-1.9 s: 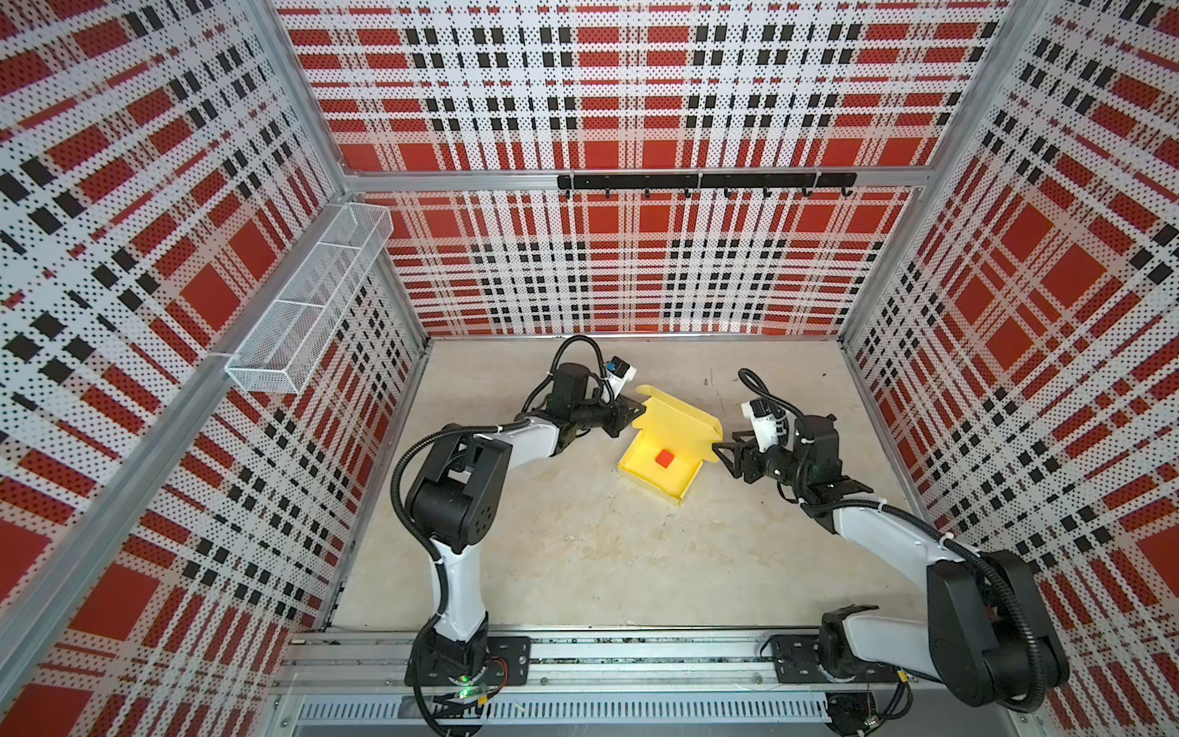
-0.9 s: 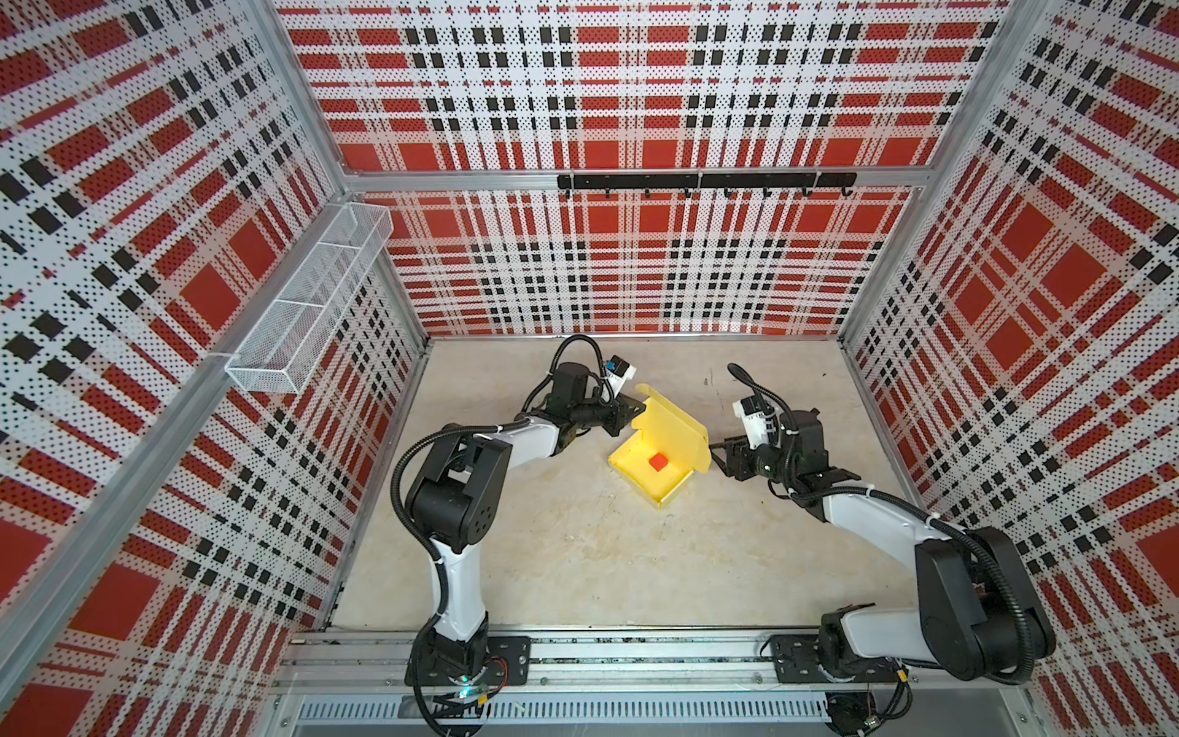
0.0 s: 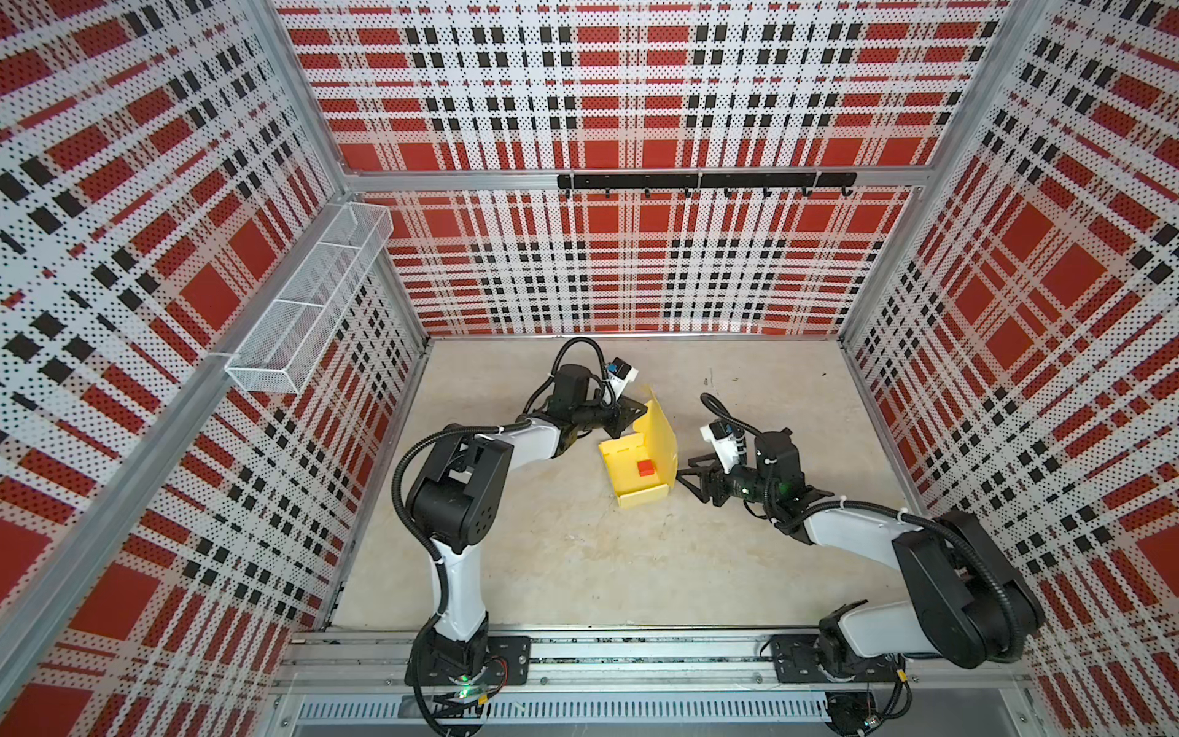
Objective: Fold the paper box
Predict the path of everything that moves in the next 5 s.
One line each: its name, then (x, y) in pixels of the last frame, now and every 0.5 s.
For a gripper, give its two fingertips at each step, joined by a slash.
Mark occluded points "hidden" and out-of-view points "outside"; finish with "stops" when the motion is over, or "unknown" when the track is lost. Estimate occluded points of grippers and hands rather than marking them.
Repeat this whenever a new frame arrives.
yellow paper box: (641, 455) (633, 456) (632, 458) (634, 459) (632, 455) (630, 451) (625, 450) (620, 447) stops
small red cube: (647, 468) (642, 469) (640, 458) (639, 450) (634, 446) hidden hidden hidden hidden hidden hidden
robot's left gripper: (645, 408)/(647, 410) (646, 409)/(648, 411) (645, 411)/(647, 412) (640, 417)/(641, 418) (631, 417)/(633, 418) (628, 421)/(629, 422) (620, 422)/(623, 423) (608, 426)/(614, 428) (594, 423)/(603, 425) (568, 409)/(584, 410) (583, 433)/(600, 429)
robot's right gripper: (675, 475)/(687, 465) (658, 481)/(669, 466) (652, 472)/(662, 458) (653, 474)/(661, 465) (652, 473)/(660, 464) (650, 478)/(657, 468) (640, 479)/(647, 469) (634, 478)/(640, 469) stops

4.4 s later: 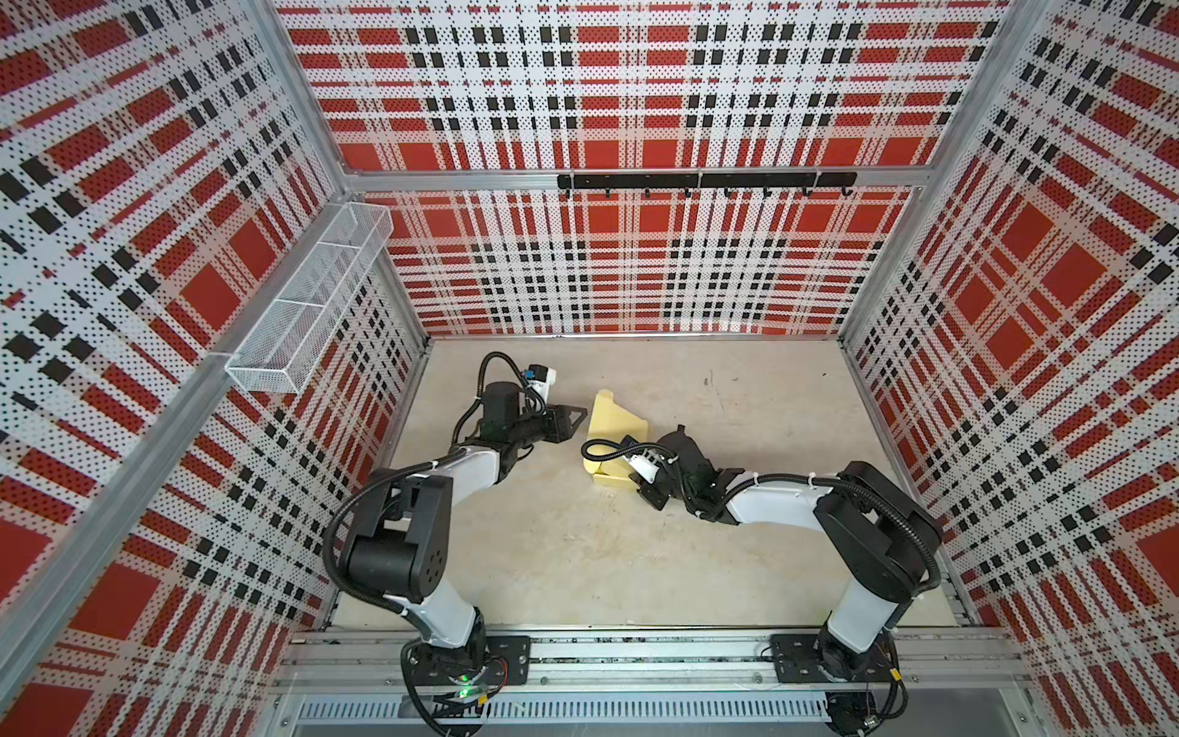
robot's left gripper: (571, 411)/(586, 412) (580, 430)/(597, 426) (587, 437)/(603, 433) (584, 439)/(601, 435) (581, 439)/(598, 435) (574, 437)/(592, 433) (566, 446)/(584, 442) (570, 452)/(590, 449) (590, 468)/(615, 466) (566, 455)/(591, 449) (557, 449)/(585, 442)
robot's right gripper: (630, 478)/(636, 469) (630, 478)/(636, 469) (634, 479)/(640, 470) (633, 464)/(641, 455) (608, 448)/(616, 441) (607, 459)/(614, 451) (607, 464)/(615, 457) (615, 464)/(622, 457) (635, 445)/(644, 439) (624, 428)/(633, 424) (607, 446)/(615, 440)

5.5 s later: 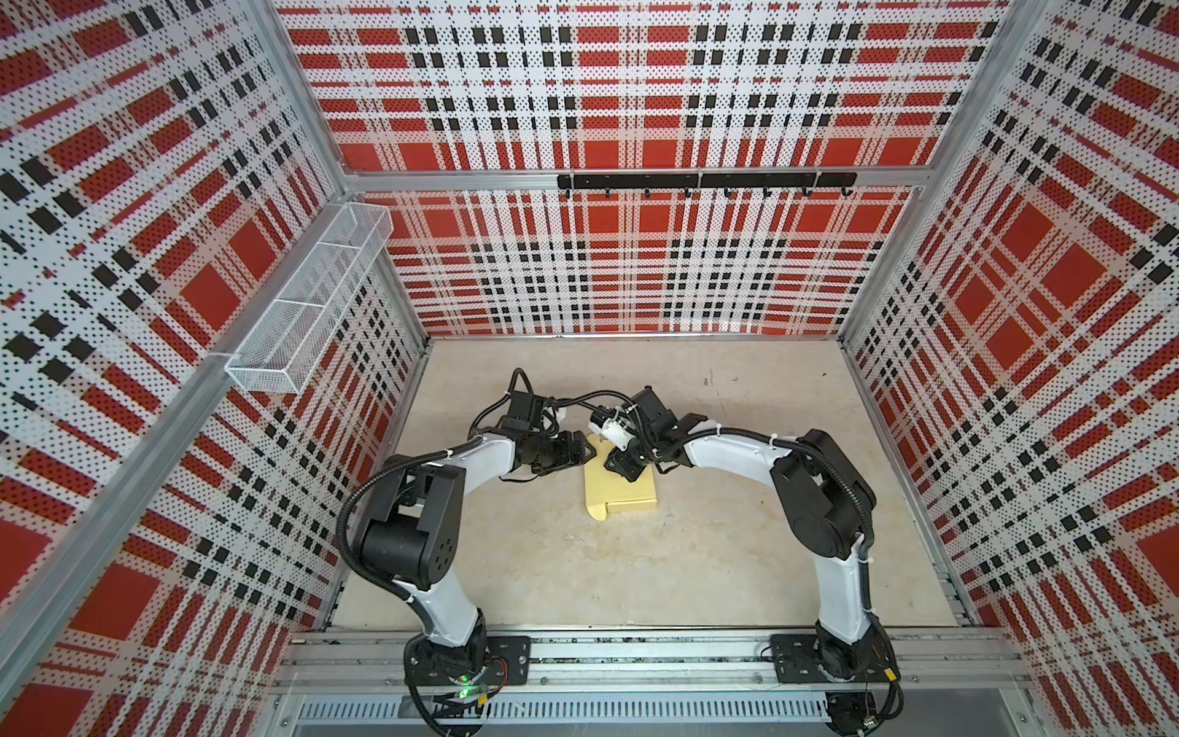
robot's left gripper: (570, 461)/(595, 453) (583, 424)/(610, 432) (599, 409)/(619, 427) (606, 424)/(619, 438) (610, 439)/(619, 449) (615, 446)/(619, 449) (619, 447)/(621, 448) (620, 446)/(621, 447) (620, 445)/(621, 446) (619, 443)/(624, 447) (596, 407)/(609, 415)
robot's right gripper: (606, 468)/(611, 461) (636, 471)/(645, 454) (674, 481)/(703, 441) (655, 508)/(677, 465) (637, 529)/(647, 486) (635, 526)/(641, 485) (652, 521)/(656, 478) (674, 514)/(674, 472) (662, 495)/(661, 459) (662, 493)/(661, 469) (655, 486)/(658, 464)

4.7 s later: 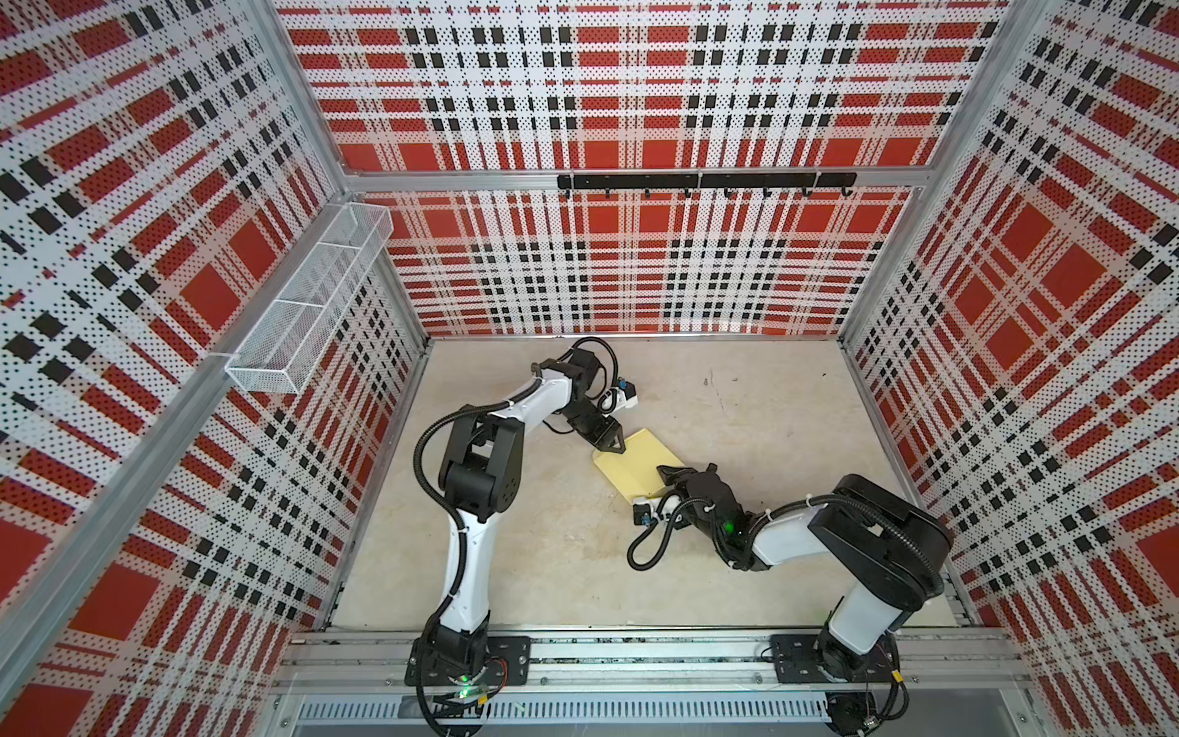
robot's left gripper: (615, 443)/(624, 450) (565, 382)/(581, 389) (546, 398)/(564, 405) (563, 403)/(580, 414) (582, 409)/(596, 422) (590, 409)/(601, 429) (599, 408)/(605, 419) (601, 417)/(606, 425) (595, 421)/(600, 426) (601, 422)/(603, 423) (606, 426)/(606, 426)
robot's right gripper: (661, 490)/(661, 468) (648, 481)/(656, 460) (624, 472)/(637, 454) (637, 479)/(651, 463) stops

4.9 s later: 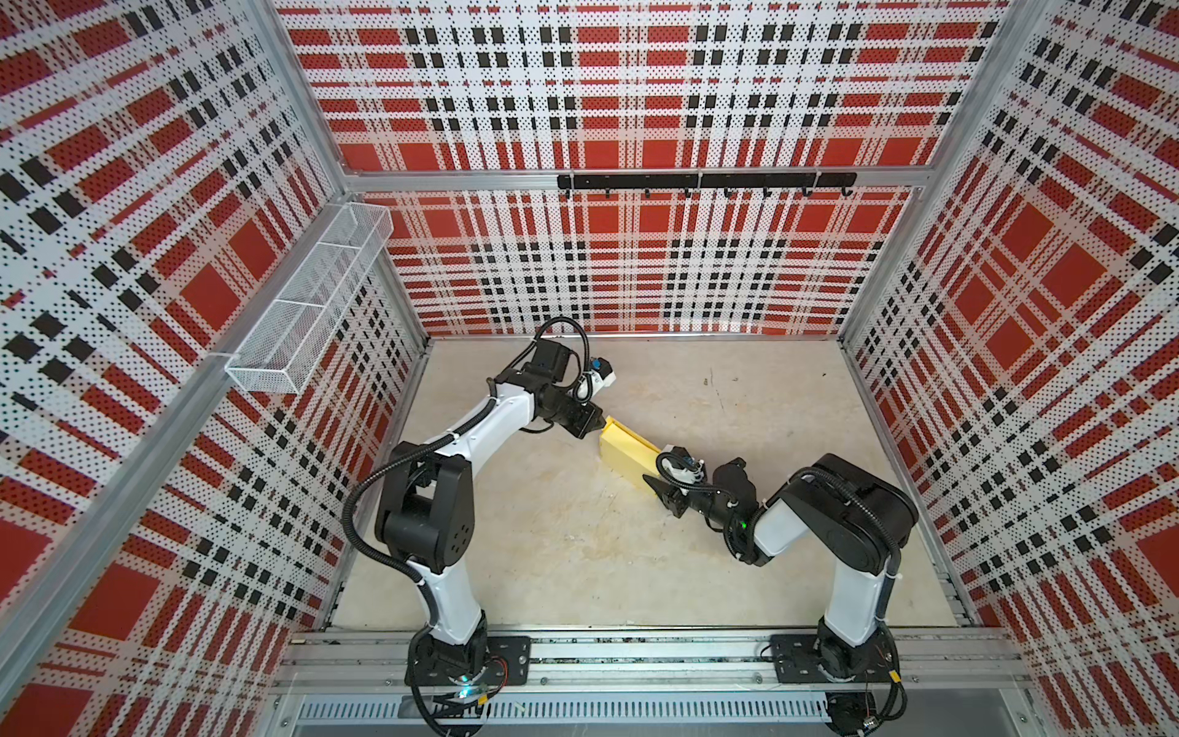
robot's left gripper: (605, 425)/(605, 425) (609, 432)/(609, 432) (609, 428)/(610, 429) (592, 412)/(605, 420) (597, 414)/(610, 425) (608, 418)/(614, 423) (605, 422)/(616, 431) (617, 435)/(617, 435) (617, 425)/(617, 425) (619, 426)/(619, 426) (661, 455)/(661, 455)

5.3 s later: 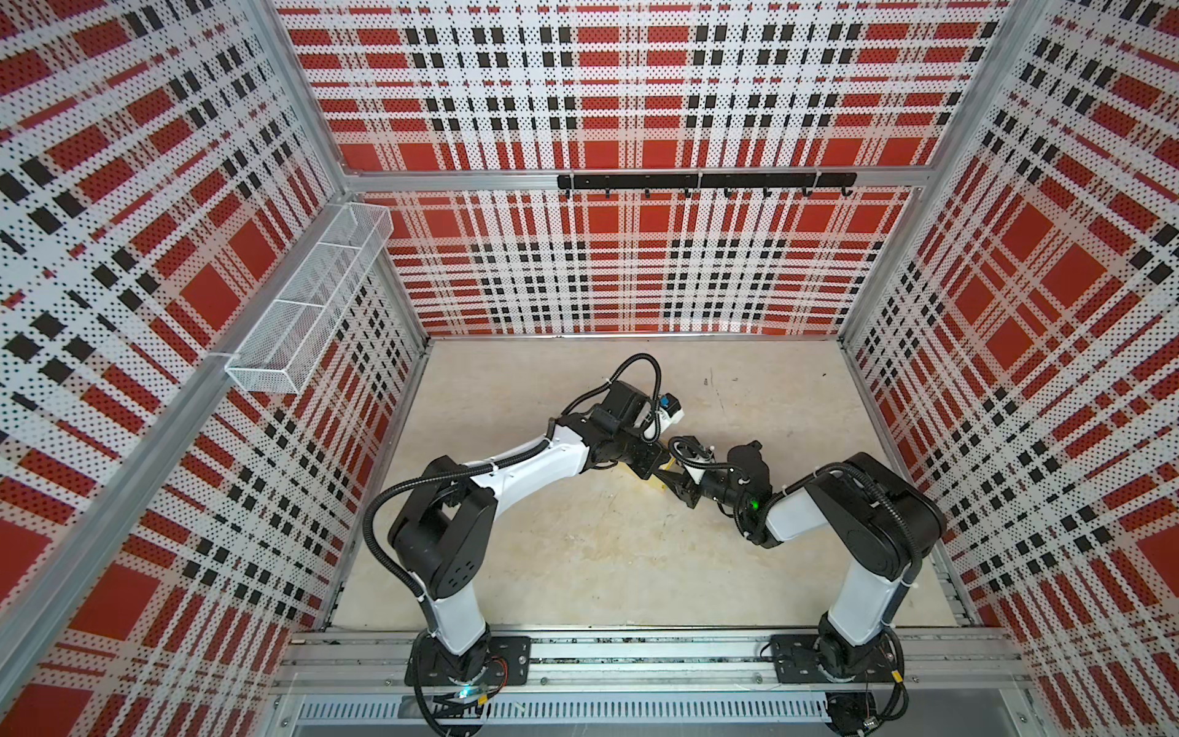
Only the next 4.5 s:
robot's left gripper: (668, 459)/(668, 459) (672, 455)/(672, 455) (671, 457)/(671, 457) (617, 398)/(630, 407) (590, 410)/(607, 421) (600, 408)/(612, 416) (610, 416)/(613, 418) stops

